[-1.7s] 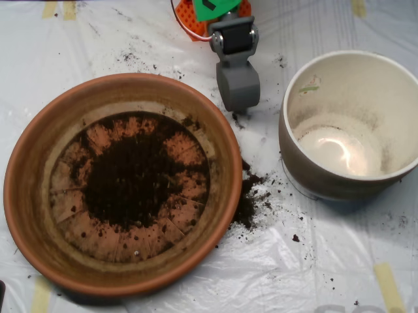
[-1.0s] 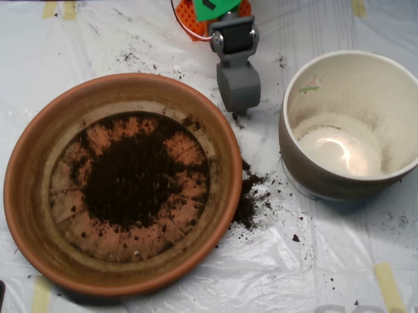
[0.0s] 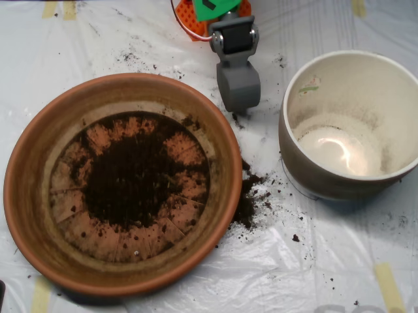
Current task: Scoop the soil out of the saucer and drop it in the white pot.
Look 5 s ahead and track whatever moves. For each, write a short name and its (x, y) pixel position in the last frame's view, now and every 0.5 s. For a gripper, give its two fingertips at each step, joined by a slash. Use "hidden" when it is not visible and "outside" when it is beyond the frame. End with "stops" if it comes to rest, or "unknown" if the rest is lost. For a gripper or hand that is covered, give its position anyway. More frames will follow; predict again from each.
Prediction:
gripper: (242, 109)/(242, 109) (242, 109)/(242, 109) (241, 110)/(241, 110) (237, 109)/(242, 108) (190, 113)/(172, 116) (126, 141)/(77, 157) (126, 147)/(59, 187) (120, 159)/(63, 200) (121, 163)/(66, 213) (119, 170)/(81, 204) (108, 173)/(93, 185)

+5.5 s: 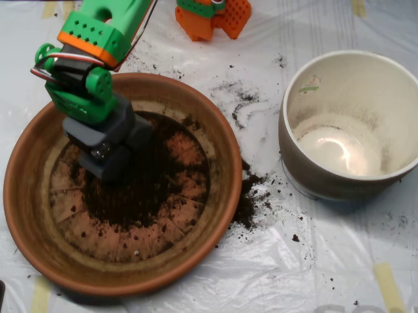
gripper: (111, 170)/(110, 171) (117, 168)/(116, 169) (125, 165)/(124, 166) (189, 143)/(188, 144) (256, 126)/(257, 126) (334, 126)/(336, 127) (360, 120)/(400, 143) (365, 110)/outside (275, 131)/(267, 166) (146, 166)/(91, 213) (149, 155)/(102, 215)

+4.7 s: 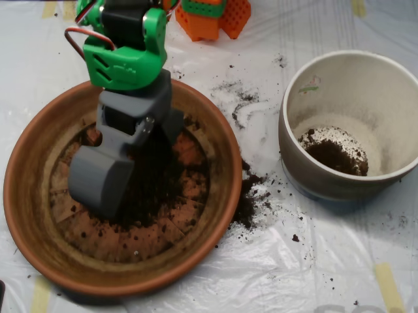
gripper: (143, 159)/(89, 213) (151, 156)/(104, 216) (143, 174)/(105, 225) (128, 187)/(107, 211) (130, 183)/(127, 185) (145, 167)/(144, 168) (177, 130)/(177, 130) (254, 108)/(254, 109) (340, 88)/(341, 88) (355, 111)/(399, 123) (356, 105)/(409, 123)

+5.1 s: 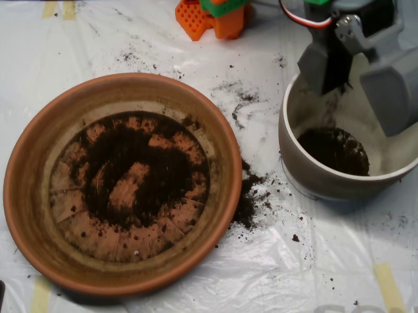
gripper: (356, 104)/(411, 124) (315, 104)/(351, 129) (175, 155)/(151, 205) (155, 155)/(124, 206) (168, 149)/(144, 206) (161, 167)/(135, 222) (167, 174)/(151, 215) (165, 177)/(158, 196) (166, 162)/(165, 162) (187, 135)/(187, 135) (239, 101)/(239, 102)

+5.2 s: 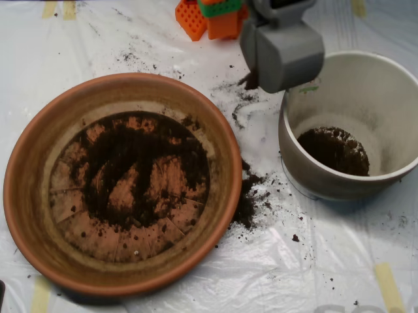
gripper: (284, 89)/(285, 89) (356, 113)/(357, 113) (368, 106)/outside (336, 103)/(381, 134) (167, 167)/(132, 220) (148, 170)/(111, 222) (99, 144)/(40, 179) (117, 141)/(69, 178) (114, 140)/(64, 178) (105, 154)/(71, 179) (109, 150)/(109, 150)

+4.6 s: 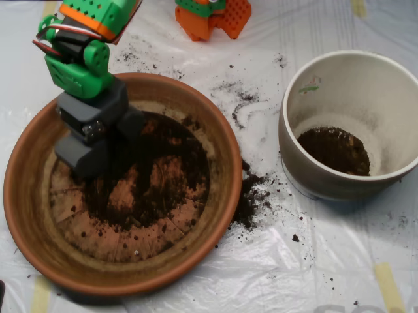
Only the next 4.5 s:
gripper: (101, 156)/(81, 169) (119, 148)/(119, 148) (147, 148)/(147, 148) (206, 130)/(206, 130) (312, 105)/(312, 105) (362, 99)/(410, 118) (347, 97)/(393, 121) (229, 128)/(223, 171) (150, 127)/(105, 170) (147, 131)/(96, 178)

